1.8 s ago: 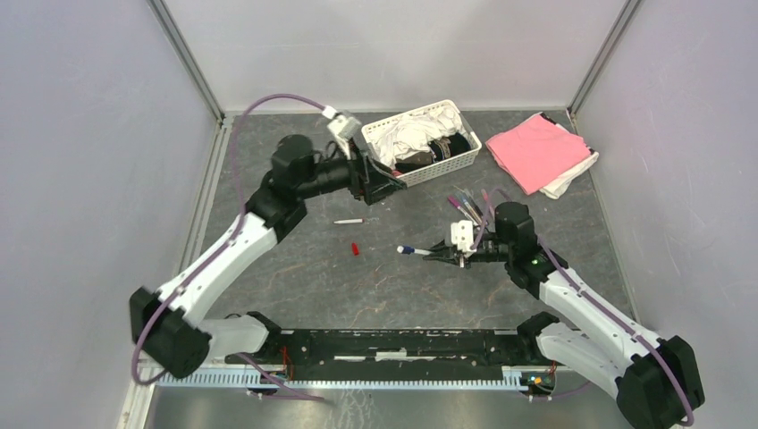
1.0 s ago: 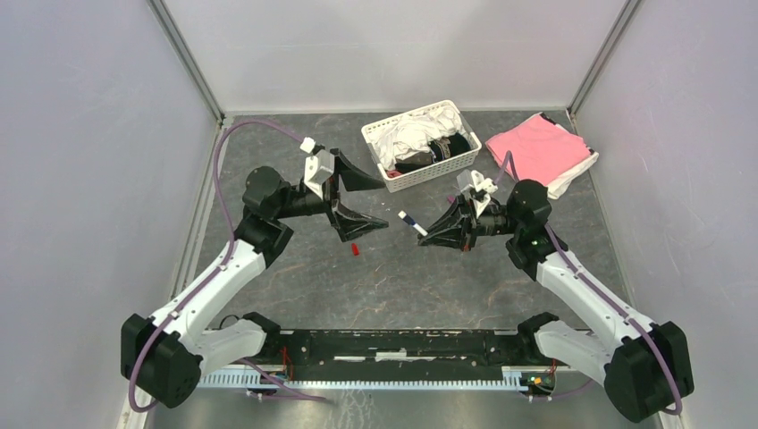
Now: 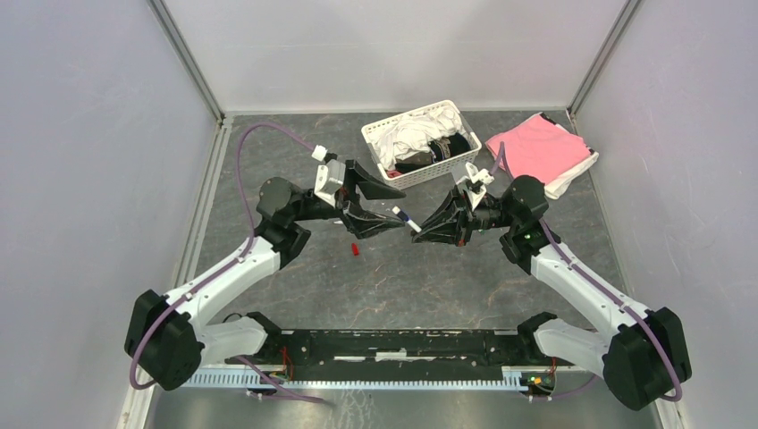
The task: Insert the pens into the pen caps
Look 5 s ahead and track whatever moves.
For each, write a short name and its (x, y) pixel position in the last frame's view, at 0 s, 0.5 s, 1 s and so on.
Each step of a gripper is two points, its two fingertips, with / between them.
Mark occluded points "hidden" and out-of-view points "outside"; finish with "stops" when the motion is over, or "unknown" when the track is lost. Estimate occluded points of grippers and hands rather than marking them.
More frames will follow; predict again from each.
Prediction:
white pen with blue cap: (406, 219) (409, 210) (411, 201) (413, 192) (415, 197) (416, 200) (417, 203) (417, 203) stops
robot's left gripper: (406, 195)/(405, 220) (408, 210)/(408, 213) (413, 192)/(414, 194) (414, 183)/(416, 184) (411, 197)/(422, 201) (382, 190)/(402, 209) (406, 181)/(415, 202) (415, 183)/(419, 197) (420, 187)/(421, 190) (424, 187)/(425, 188) (426, 195)/(426, 195)
robot's right gripper: (412, 234)/(412, 234) (411, 233)/(411, 233) (414, 217)/(414, 217) (415, 207)/(415, 207) (416, 210)/(416, 210) (416, 216)/(416, 216) (416, 219)/(416, 219) (414, 219)/(414, 219) (414, 219)/(414, 219) (415, 220)/(415, 220) (421, 221)/(421, 221)

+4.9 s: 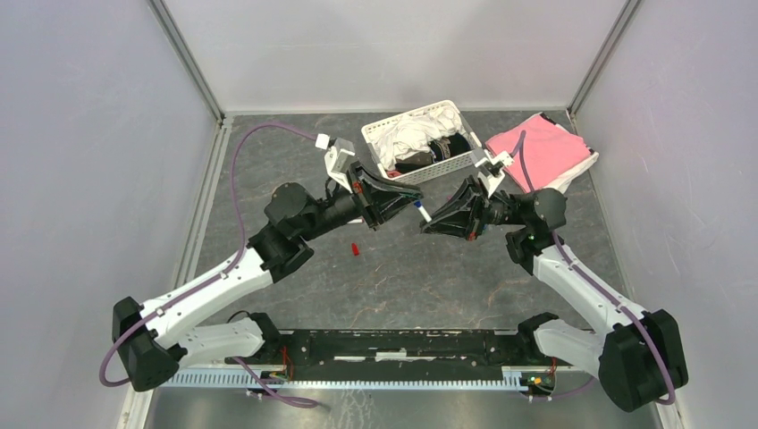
white pen with blue cap: (422, 207) (423, 201) (420, 200) (416, 199) (424, 201) (444, 215) (458, 225) stops
robot's left gripper: (424, 195)/(425, 196) (429, 190)/(430, 191) (428, 190)/(428, 190) (417, 188)/(426, 193) (381, 189)/(405, 197) (350, 215)/(380, 216) (337, 224)/(366, 221) (329, 220)/(358, 214) (312, 238)/(336, 227) (298, 249)/(320, 235) (298, 250)/(317, 236)
robot's right gripper: (421, 221)/(421, 221) (421, 214)/(421, 214) (419, 217)/(419, 217) (415, 213)/(415, 213) (424, 215)/(424, 215) (458, 232)/(458, 231) (464, 238)/(471, 233) (437, 222)/(441, 197) (367, 226)/(364, 206) (349, 219)/(349, 203) (357, 236)/(359, 222)

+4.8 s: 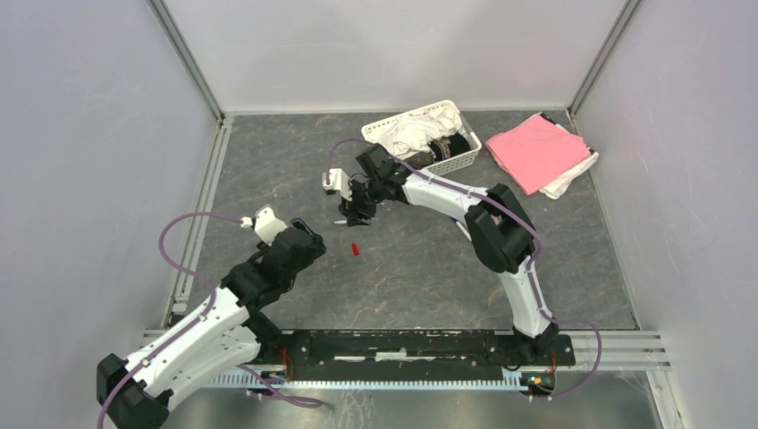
red pen cap: (354, 249) hidden hidden (359, 250) (367, 244) (380, 235) hidden hidden hidden hidden (384, 212)
robot's left gripper: (298, 250)/(318, 237) (296, 249)/(315, 235) (294, 250)/(312, 236) (294, 250)/(311, 236) (308, 243)/(330, 228) (353, 225)/(370, 214) (376, 231)/(387, 227) (383, 229)/(388, 228) (387, 227)/(387, 227) (381, 215)/(381, 215) (386, 214)/(386, 214)
robot's right gripper: (349, 224)/(349, 208) (356, 252)/(363, 239) (352, 253)/(360, 244) (359, 250)/(360, 248) (379, 238)/(380, 237) (397, 234)/(396, 232) (390, 231)/(390, 229) (389, 230)/(388, 228) (389, 229)/(388, 224) (397, 226)/(398, 195) (389, 221)/(388, 205)

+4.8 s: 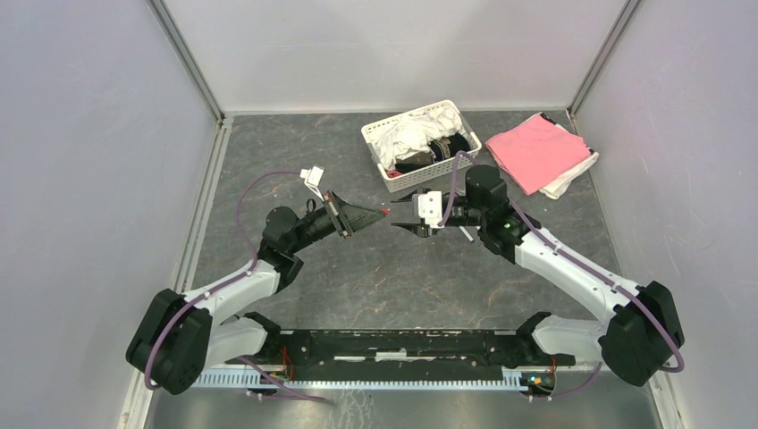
red pen cap: (384, 212) (386, 212) (387, 212) hidden (396, 237) (396, 238) (396, 239) (393, 235) stops
robot's left gripper: (384, 213)/(384, 213) (387, 213)/(387, 213) (387, 212)/(388, 212) (381, 217)/(386, 220) (391, 235)/(393, 240) (394, 242)/(396, 245) (397, 245)/(398, 246) (390, 242)/(390, 244) (391, 238)/(392, 239) stops
robot's right gripper: (392, 222)/(391, 202) (386, 216)/(385, 208) (386, 211)/(386, 211) (394, 220)/(394, 220) (398, 232)/(398, 232) (396, 236)/(396, 236) (396, 239)/(395, 238) (400, 234)/(395, 220) (391, 227)/(388, 219) (394, 232)/(391, 225) (390, 229)/(389, 227)

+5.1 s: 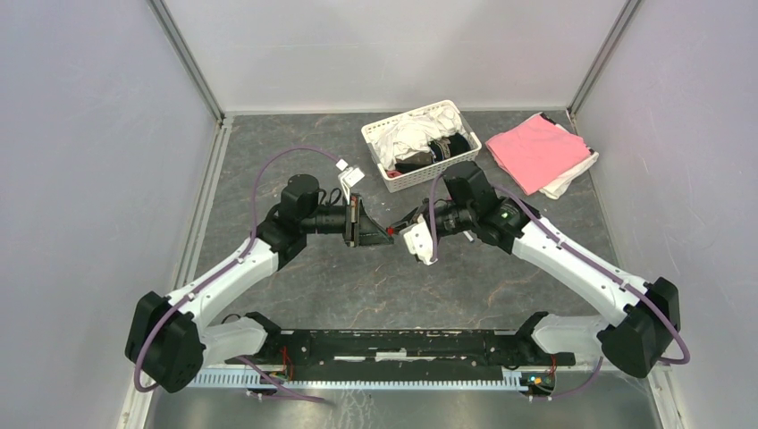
red pen cap: (391, 231) (382, 227) (326, 211) hidden (277, 214) (302, 204) (339, 189) (351, 171) (356, 170) stops
thin white pen: hidden hidden (349, 222) (349, 222) (350, 222) (378, 234) (387, 224) (382, 206) (381, 201) stops
robot's left gripper: (392, 238)/(394, 239) (388, 233)/(389, 234) (319, 215)/(322, 213) (279, 220)/(282, 218) (281, 218)/(284, 216) (309, 207)/(311, 205) (346, 192)/(347, 190) (360, 172)/(360, 171) (366, 171)/(366, 170) stops
robot's right gripper: (390, 230)/(389, 229) (389, 227)/(386, 214) (369, 232)/(367, 214) (343, 222)/(341, 207) (350, 222)/(350, 220) (382, 233)/(382, 233) (388, 222)/(388, 222) (384, 203)/(384, 203) (382, 198)/(382, 198) stops

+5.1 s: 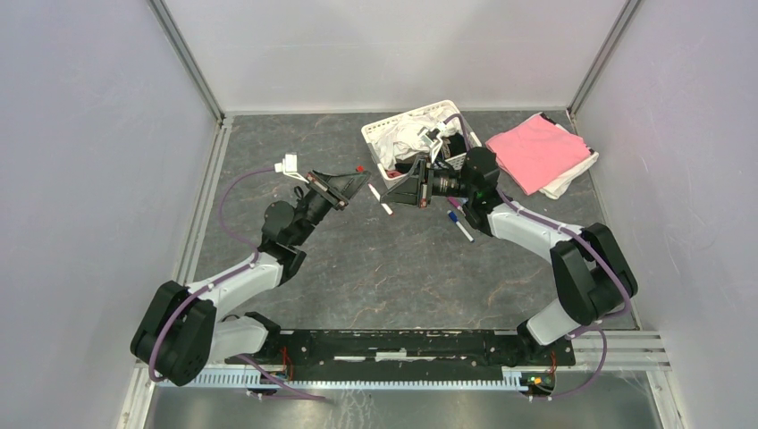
robot's left gripper: (368, 172)/(369, 171) (369, 172)/(369, 171) (363, 170)/(364, 169) (365, 172)/(366, 171) (366, 173)/(367, 172) (366, 171)/(366, 170) (367, 172)/(368, 171) (370, 174)/(371, 173) (372, 180)/(373, 179) (373, 182)/(374, 181) (372, 188)/(376, 185)

